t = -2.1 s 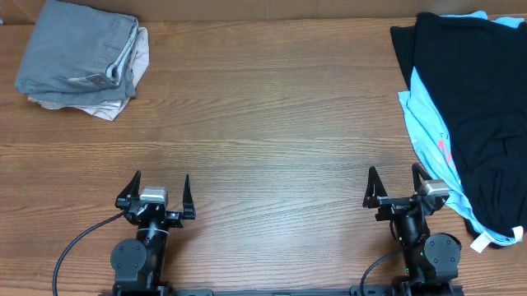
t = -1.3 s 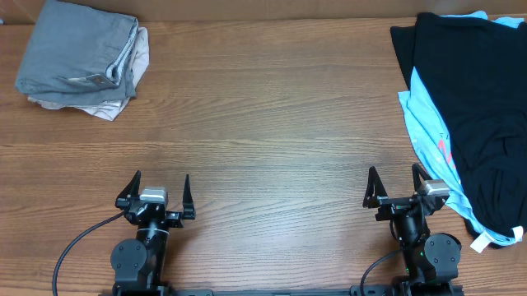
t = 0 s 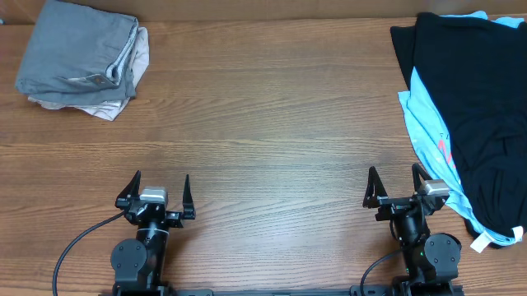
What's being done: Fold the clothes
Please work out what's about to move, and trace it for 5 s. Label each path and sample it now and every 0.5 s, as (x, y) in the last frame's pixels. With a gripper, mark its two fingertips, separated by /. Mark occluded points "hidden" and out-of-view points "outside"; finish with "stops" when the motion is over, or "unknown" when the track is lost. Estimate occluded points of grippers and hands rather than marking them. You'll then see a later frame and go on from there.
robot's left gripper: (138, 173)/(183, 174) (138, 173)/(183, 174) (138, 173)/(183, 174) (138, 173)/(183, 174) (137, 173)/(182, 174) (134, 174)/(180, 173) (134, 174)/(180, 173) (139, 169)/(183, 169) (130, 157)/(178, 158) (137, 102)/(185, 107) (148, 90)/(191, 97)
robot's right gripper: (372, 168)/(413, 165) (372, 168)/(413, 165) (372, 168)/(413, 165) (372, 168)/(413, 165) (372, 168)/(413, 165) (372, 168)/(413, 165) (372, 168)/(414, 165) (377, 164)/(420, 159) (393, 167)/(443, 162) (397, 141)/(449, 139) (369, 108)/(414, 109)

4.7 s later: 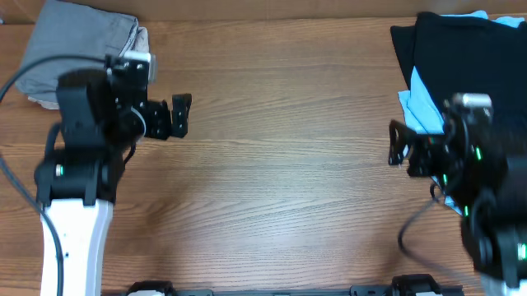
black T-shirt: (486, 111) (486, 111) (486, 111) (486, 111) (486, 111) (486, 111) (483, 100) (422, 99) (341, 114) (316, 125) (329, 120)
robot's left gripper: (138, 90)/(186, 96) (154, 96)/(195, 102) (165, 99)/(203, 104) (170, 97)/(208, 103) (170, 95)/(208, 101) (171, 95)/(208, 101) (170, 78)/(204, 85) (159, 49)/(196, 56) (114, 61)/(156, 62) (146, 78)/(186, 84) (220, 82)/(250, 100)
robot's right gripper: (389, 123)/(440, 122) (358, 111)/(399, 112) (390, 106)/(430, 119) (477, 121)/(507, 148) (473, 153)/(493, 178) (479, 166)/(481, 168) (483, 146)/(483, 146) (418, 79)/(418, 79) (278, 107)/(278, 107) (341, 75)/(341, 75) (355, 79)/(355, 79)

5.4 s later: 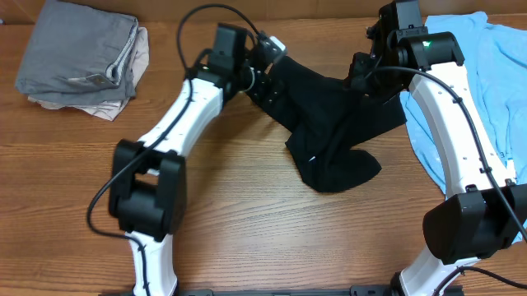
black T-shirt: (329, 120) (329, 120) (329, 120) (327, 117) (317, 107) (300, 94) (296, 93) (293, 92) (298, 84) (310, 66) (313, 70)
robot's left gripper: (259, 63)/(285, 86) (273, 83)/(293, 106) (281, 84)/(298, 109) (291, 83)/(291, 83) (266, 10)/(266, 10) outside outside outside outside outside outside
robot's right gripper: (355, 85)/(355, 85) (355, 88)/(355, 88) (354, 87)/(355, 87) (354, 86)/(355, 86) (337, 75)/(352, 78) (320, 94)/(345, 94) (284, 131)/(306, 124) (267, 127)/(297, 118) (277, 115)/(298, 111) (321, 113)/(321, 113) (442, 59)/(442, 59)

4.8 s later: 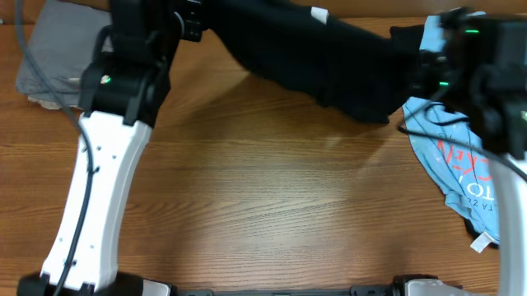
black T-shirt: (317, 56) (306, 91) (294, 126) (292, 129) (290, 124) stops
robot's left gripper: outside outside (106, 34)/(107, 34) (171, 35)/(171, 35) (171, 16)/(211, 20) (141, 0)/(197, 9) (135, 56)/(192, 65) (148, 93)/(196, 102) (174, 130)/(208, 135) (182, 163)/(212, 168) (183, 172)/(214, 177)
robot's right gripper: (406, 65)/(406, 65) (480, 67)/(481, 67) (472, 96)/(473, 96) (404, 56)/(404, 56) (360, 30)/(395, 37) (374, 50)/(415, 62) (402, 65)/(450, 83) (375, 88)/(421, 102) (357, 100)/(398, 112) (346, 112)/(385, 123) (341, 128)/(378, 140)

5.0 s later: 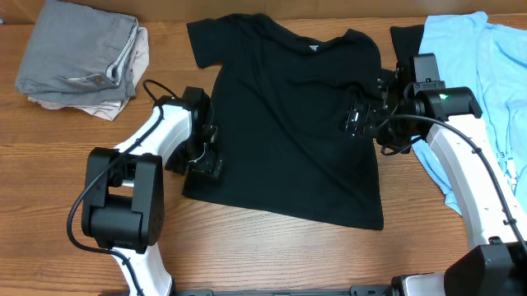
black T-shirt: (290, 123) (289, 123) (288, 124) (281, 126) (248, 133) (227, 136) (226, 136) (226, 136) (227, 136) (273, 130) (284, 128)
robot's left gripper: (183, 172)/(214, 177) (183, 173)/(212, 177) (186, 173)/(207, 176) (198, 174)/(198, 174) (133, 162)/(137, 159) (115, 153)/(145, 137) (165, 90)/(205, 89) (184, 90)/(223, 92) (184, 88)/(223, 91) (186, 94)/(224, 96) (179, 124)/(215, 124)
robot's right gripper: (341, 128)/(378, 140) (341, 130)/(377, 142) (340, 129)/(377, 141) (340, 129)/(377, 140) (340, 124)/(376, 135) (339, 95)/(371, 103) (330, 85)/(358, 85) (316, 89)/(338, 85) (326, 85)/(331, 85) (390, 84)/(390, 84) (398, 73)/(424, 89)

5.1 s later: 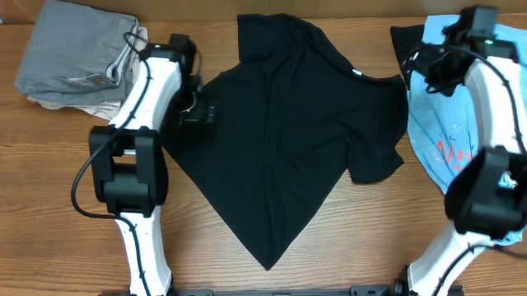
black T-shirt: (285, 128) (268, 125) (250, 122) (236, 121) (236, 121) (236, 121) (236, 121) (236, 121) (236, 121) (236, 121) (249, 126)
robot's left gripper: (174, 127)/(205, 126) (168, 134)/(180, 132) (142, 99)/(149, 98) (139, 77)/(168, 75) (185, 11)/(232, 18) (163, 15)/(219, 24) (138, 49)/(200, 58) (165, 73)/(214, 78) (171, 81)/(217, 86) stops
robot's right gripper: (403, 63)/(430, 80) (396, 61)/(425, 77) (384, 65)/(414, 79) (381, 61)/(412, 79) (402, 69)/(438, 92) (415, 108)/(455, 131) (362, 126)/(396, 142) (336, 114)/(365, 123) (346, 108)/(369, 115) (356, 108)/(366, 111) (377, 127)/(377, 127)

